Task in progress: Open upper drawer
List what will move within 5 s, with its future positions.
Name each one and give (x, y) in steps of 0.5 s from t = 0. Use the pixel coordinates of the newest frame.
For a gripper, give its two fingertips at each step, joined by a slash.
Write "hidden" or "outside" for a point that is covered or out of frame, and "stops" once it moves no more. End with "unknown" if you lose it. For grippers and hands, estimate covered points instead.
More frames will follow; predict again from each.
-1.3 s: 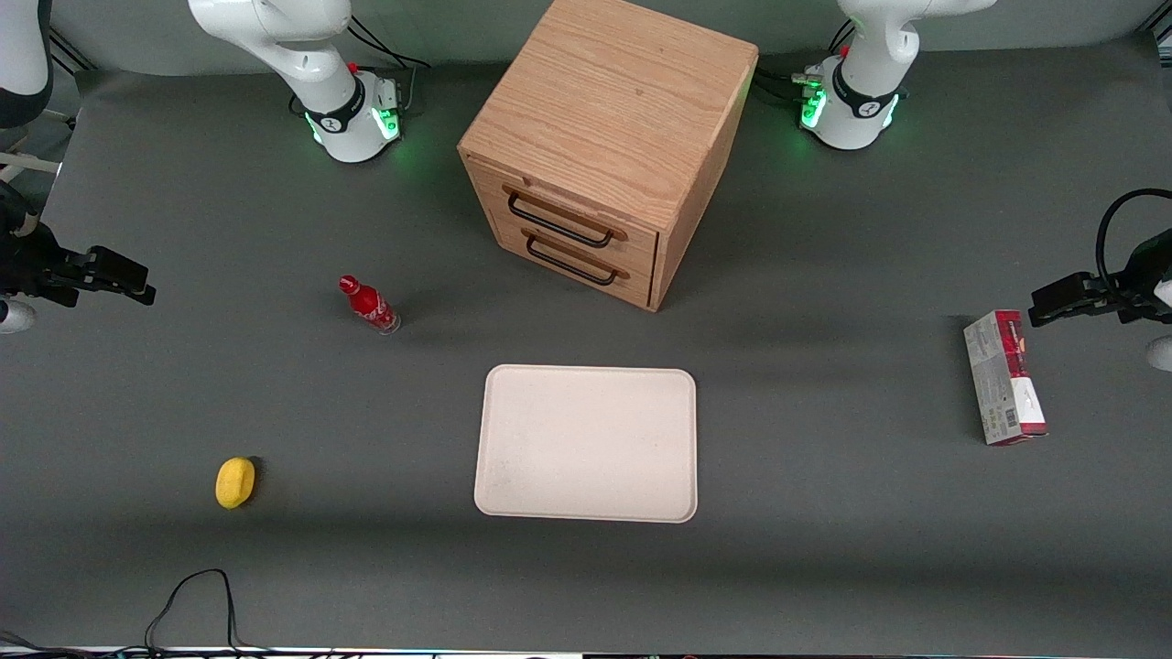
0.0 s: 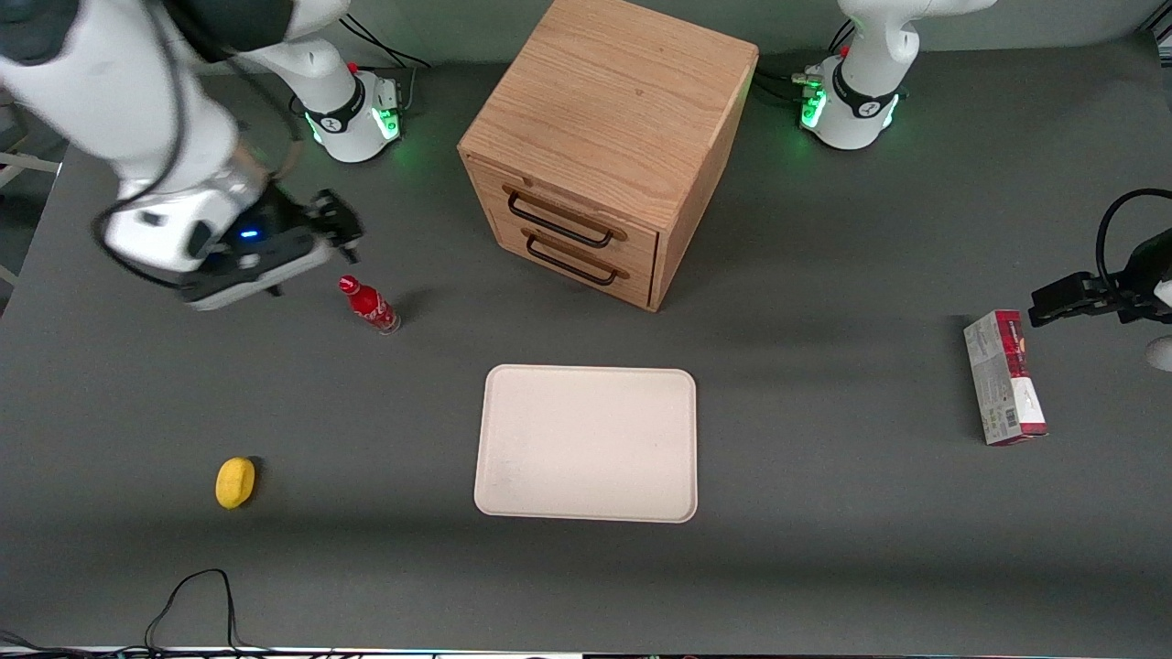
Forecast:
wooden upper drawer with black handle: (603, 143) (603, 143) (603, 143) (603, 143) (603, 143) (603, 143) (603, 143) (603, 143) (601, 145) (591, 162) (573, 195)
gripper: (281, 289)/(352, 259) (444, 250)/(497, 206) (489, 233)/(525, 179) (509, 217)/(540, 159) (515, 235)/(545, 180) (521, 255)/(551, 204) (529, 263)/(558, 213) (530, 271)/(559, 222) (531, 281)/(560, 233) (514, 301)/(546, 254) (490, 338)/(524, 291)

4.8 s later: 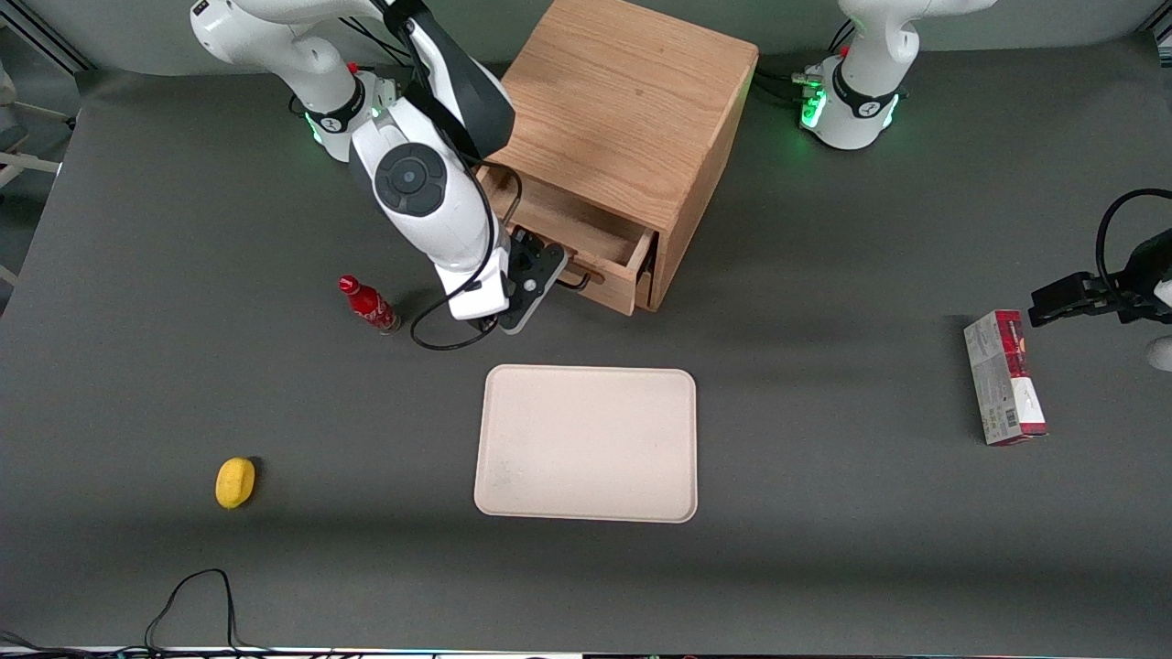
wooden upper drawer with black handle: (580, 181) (565, 210) (549, 238) (535, 264) (526, 282) stops
gripper: (501, 320)/(534, 273) (484, 353)/(519, 306) (461, 384)/(500, 337) (444, 409)/(484, 363) (424, 428)/(466, 384) (391, 434)/(440, 386) (273, 426)/(338, 379) (135, 380)/(210, 347) (81, 333)/(152, 320) (73, 312)/(144, 307) (78, 312)/(148, 307)

